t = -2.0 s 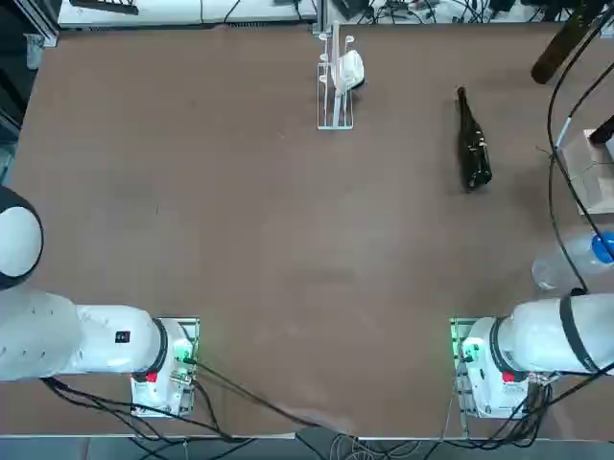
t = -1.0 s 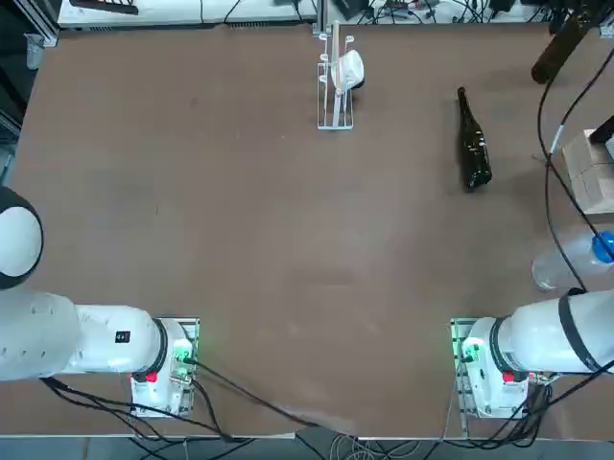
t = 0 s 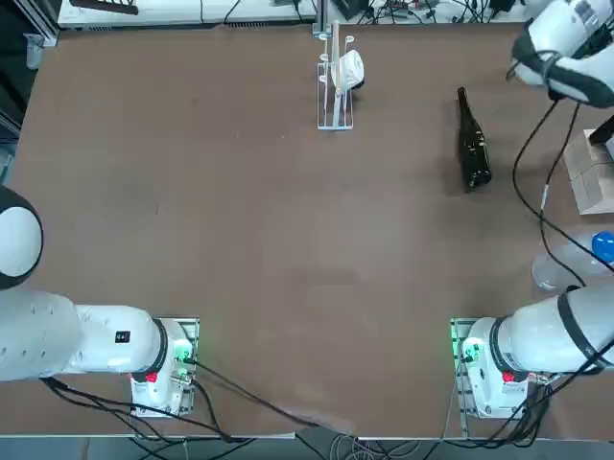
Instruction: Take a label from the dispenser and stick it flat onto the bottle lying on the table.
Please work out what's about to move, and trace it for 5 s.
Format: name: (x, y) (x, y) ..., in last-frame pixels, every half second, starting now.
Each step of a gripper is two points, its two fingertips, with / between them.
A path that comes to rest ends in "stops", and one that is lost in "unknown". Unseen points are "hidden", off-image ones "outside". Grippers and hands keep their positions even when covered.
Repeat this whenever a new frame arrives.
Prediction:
right gripper: (553, 98)/(582, 98) (566, 140)/(593, 140) (572, 153)/(597, 153) (573, 156)/(598, 156) (578, 156)/(601, 156) (584, 155)/(605, 155) (590, 154)/(604, 154) (593, 153)/(599, 153) (591, 152)/(595, 152) stops

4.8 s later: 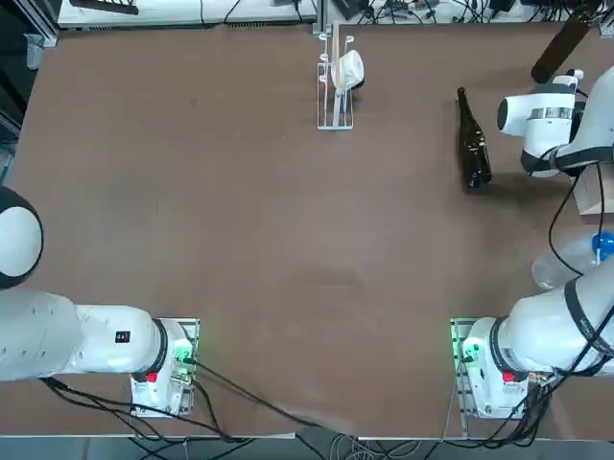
white printed label: hidden hidden hidden hidden hidden hidden hidden hidden (610, 65) (555, 53) (506, 67)
right gripper: (590, 151)/(594, 151) (591, 146)/(595, 146) (592, 141)/(596, 141) (593, 136)/(597, 136) outside outside outside outside (609, 53)/(612, 54) (554, 40)/(558, 41) (506, 54)/(510, 55)

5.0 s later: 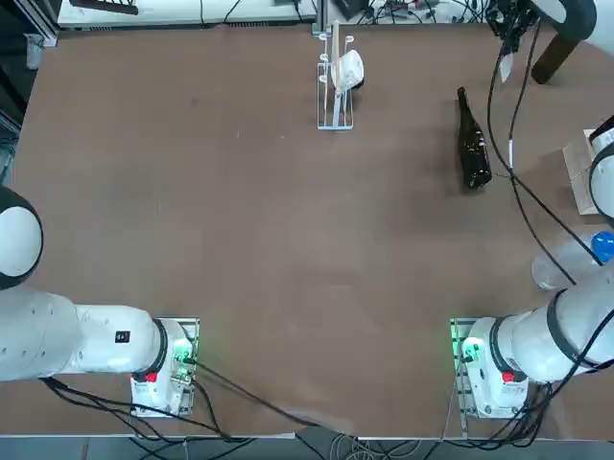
white printed label: (506, 67) (487, 72) (478, 76) (478, 80) (488, 100) (497, 125) (497, 148) (497, 155) (496, 156) (493, 157) (488, 157)
right gripper: (506, 54)/(510, 55) (489, 58)/(494, 59) (481, 63)/(487, 64) (481, 68)/(487, 69) (488, 88)/(493, 88) (495, 115)/(500, 115) (493, 137)/(498, 137) (493, 144)/(498, 144) (492, 146)/(497, 146) (490, 147)/(494, 147) (486, 148)/(491, 148)

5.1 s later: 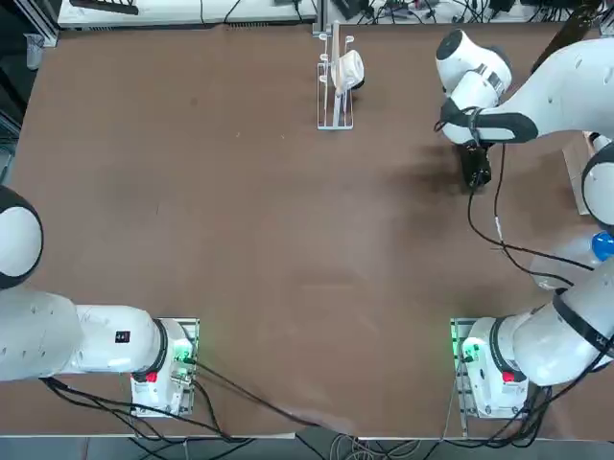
right gripper: (485, 149)/(490, 149) (482, 149)/(486, 149) (477, 148)/(485, 147) (474, 147)/(488, 144) (469, 140)/(493, 134) (477, 122)/(505, 110) (484, 129)/(503, 121) (484, 139)/(492, 136) (481, 146)/(486, 145) (478, 151)/(483, 150) (476, 153)/(480, 152)

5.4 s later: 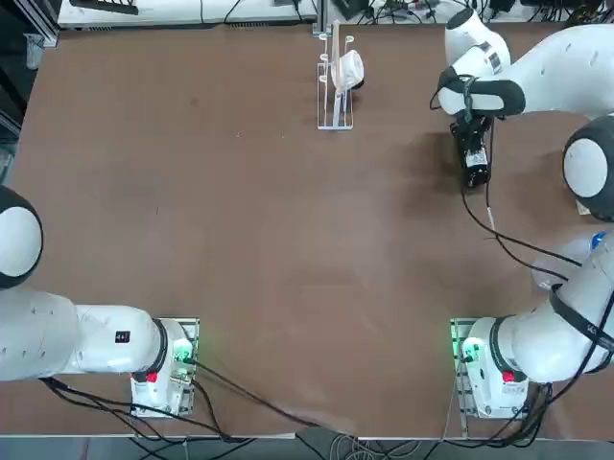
right gripper: (474, 154)/(479, 153) (470, 159)/(475, 158) (472, 155)/(476, 154) (471, 154)/(476, 153) (468, 162)/(473, 161) (467, 162)/(472, 161) (466, 162)/(471, 161) (464, 161)/(469, 160) (461, 150)/(467, 149) (471, 115)/(479, 112) (481, 79)/(490, 75)

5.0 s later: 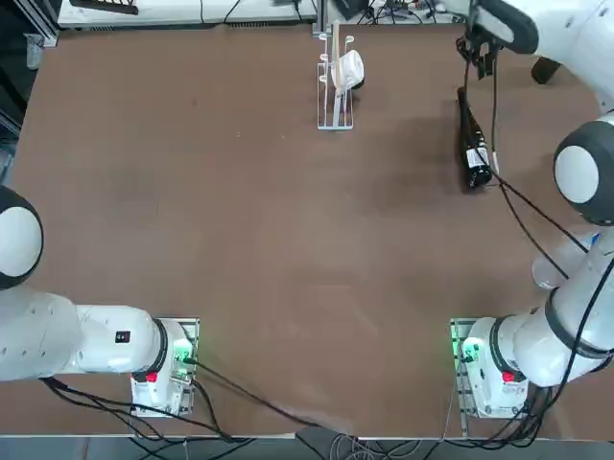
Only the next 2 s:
right gripper: (481, 79)/(490, 75) (498, 52)/(523, 46) (514, 30)/(552, 24) (526, 16)/(564, 14) (525, 37)/(563, 34)

